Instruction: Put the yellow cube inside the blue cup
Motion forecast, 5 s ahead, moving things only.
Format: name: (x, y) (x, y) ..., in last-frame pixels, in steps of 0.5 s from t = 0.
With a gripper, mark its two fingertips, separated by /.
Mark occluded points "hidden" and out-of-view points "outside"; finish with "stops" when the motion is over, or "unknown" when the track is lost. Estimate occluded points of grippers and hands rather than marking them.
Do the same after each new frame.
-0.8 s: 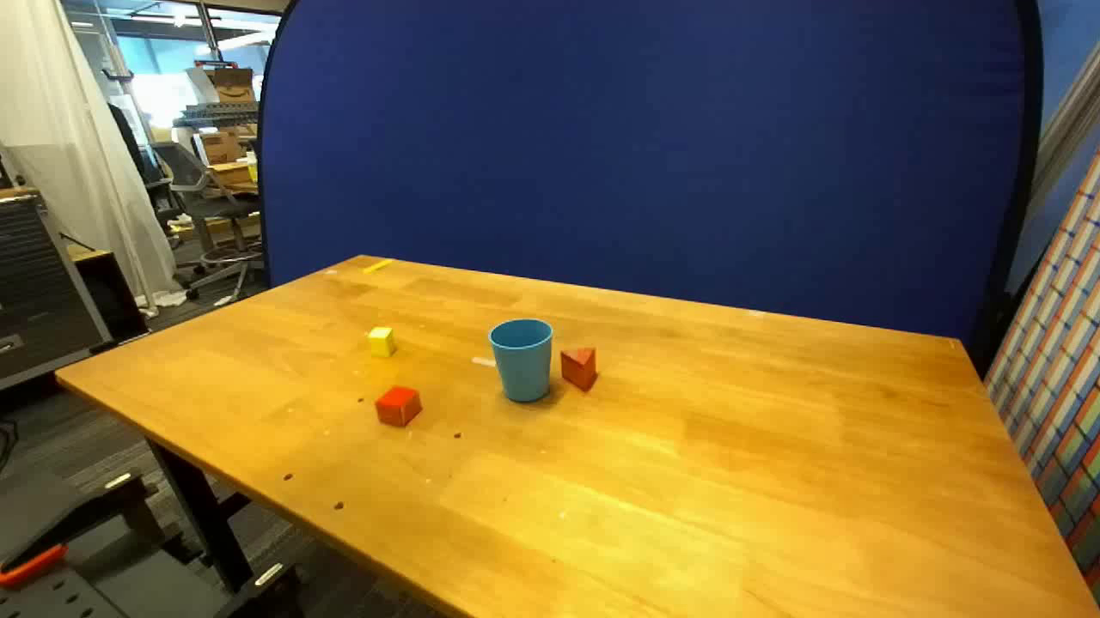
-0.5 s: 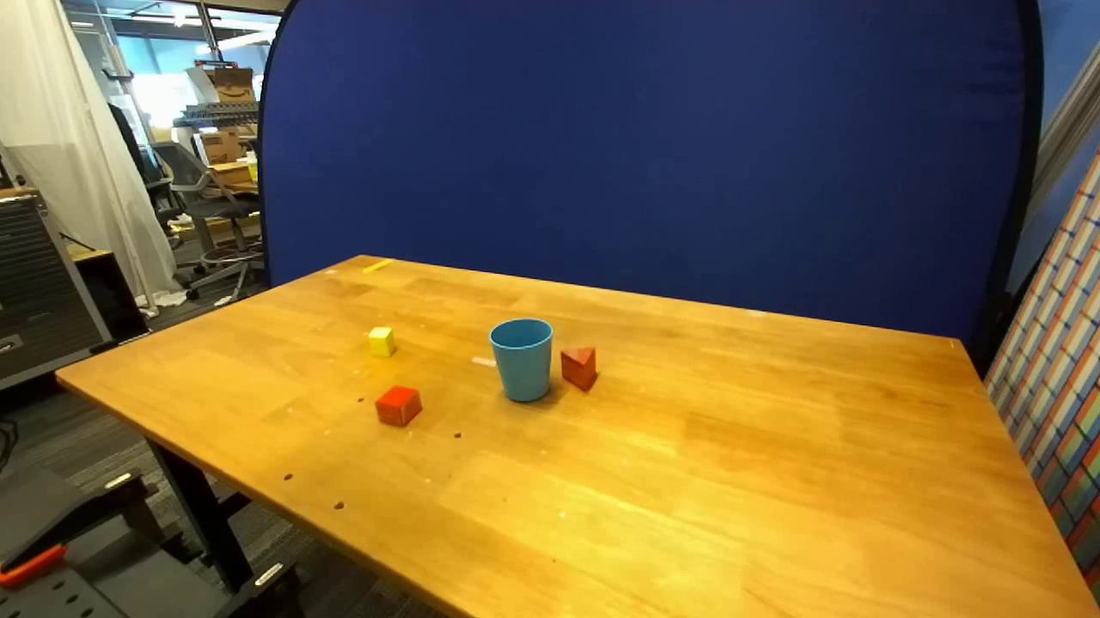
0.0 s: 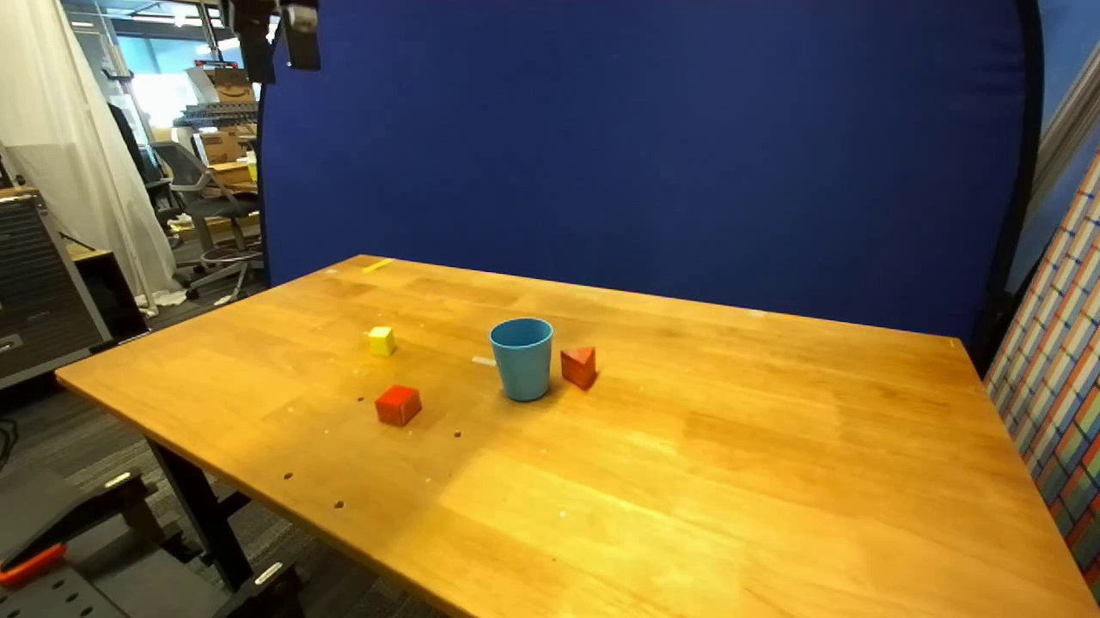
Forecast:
yellow cube: (382, 342) (382, 342) (382, 342) (382, 342) (382, 342) (380, 342) (384, 331) (413, 306) (446, 289) (480, 295) (497, 297)
gripper: (308, 69)/(267, 84) (353, 215)/(317, 214) (358, 289)/(327, 281) (372, 328)/(342, 318) (400, 341)/(370, 329) (393, 352)/(379, 345) (395, 344)/(382, 336) (419, 306)/(410, 300) (458, 300)/(451, 294) (494, 306)/(488, 298) (514, 310)/(504, 299)

